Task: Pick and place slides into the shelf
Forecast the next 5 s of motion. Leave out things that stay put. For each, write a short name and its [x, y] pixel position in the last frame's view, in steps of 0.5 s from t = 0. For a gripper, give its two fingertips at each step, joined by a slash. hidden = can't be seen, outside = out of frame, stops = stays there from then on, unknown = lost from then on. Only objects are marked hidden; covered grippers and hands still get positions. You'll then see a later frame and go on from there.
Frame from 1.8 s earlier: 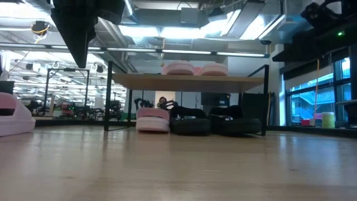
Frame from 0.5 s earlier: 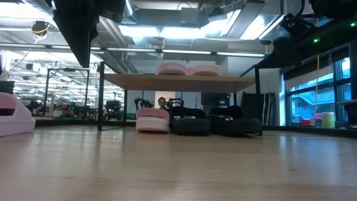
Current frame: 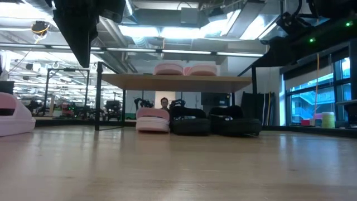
pink slide sandal: [9, 116] [9, 116] [9, 116] [9, 116] [9, 116] [9, 116] [14, 114] [44, 104] [91, 90] [108, 91] [110, 92]
robot's left gripper: [88, 68]/[86, 66] [82, 68]/[80, 67] [30, 61]/[26, 59] outside outside outside outside [42, 100]/[41, 100] [113, 100]/[113, 100] [119, 99]/[119, 99] [118, 99]/[118, 99]
robot's right gripper: [254, 64]/[259, 63] [254, 57]/[259, 57] [258, 40]/[262, 40] [258, 42]/[263, 42] [258, 42]/[263, 42] [258, 42]/[263, 43] [258, 42]/[263, 43] [259, 44]/[263, 44] [263, 56]/[267, 55] [264, 59]/[268, 58] [264, 59]/[268, 58]

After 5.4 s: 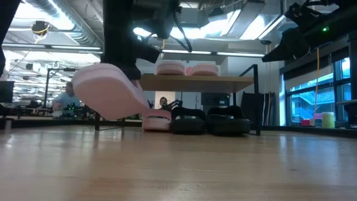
pink slide sandal: [110, 92] [119, 93] [114, 99] [108, 106] [107, 109] [107, 116] [108, 119] stops
robot's left gripper: [119, 95]/[119, 95] [124, 91]/[124, 91] [120, 92]/[120, 92] [109, 98]/[110, 100] [108, 98]/[109, 102] [109, 97]/[111, 104] [112, 95]/[114, 101] [95, 93]/[90, 99] [87, 99]/[83, 107] [91, 113]/[87, 122] [94, 126]/[89, 138]

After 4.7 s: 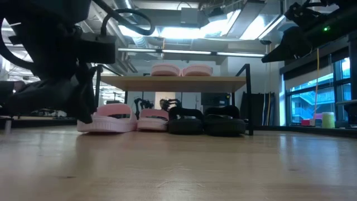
pink slide sandal: [108, 119] [109, 120] [109, 119] [112, 119] [115, 119] stops
robot's left gripper: [95, 111]/[92, 121] [92, 126]/[86, 139] [95, 116]/[91, 127] [105, 113]/[103, 123] [108, 113]/[108, 122] [110, 114]/[110, 123] [109, 114]/[110, 123] [109, 79]/[110, 86] [115, 34]/[118, 30] [116, 35]/[116, 30] [102, 43]/[102, 39]
robot's right gripper: [263, 60]/[267, 59] [263, 60]/[267, 59] [263, 60]/[267, 59] [264, 61]/[267, 60] [265, 62]/[268, 61] [265, 63]/[268, 61] [265, 63]/[268, 61] [265, 63]/[268, 62] [267, 56]/[270, 56] [280, 36]/[279, 39] [296, 23]/[292, 29]

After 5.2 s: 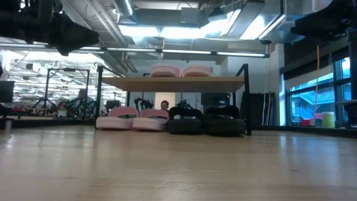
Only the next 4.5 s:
robot's left gripper: [100, 41]/[100, 36] [99, 48]/[98, 43] [100, 53]/[99, 49] stops
robot's right gripper: [298, 22]/[294, 28] [289, 30]/[285, 36] [294, 25]/[286, 32] [294, 37]/[286, 42] stops

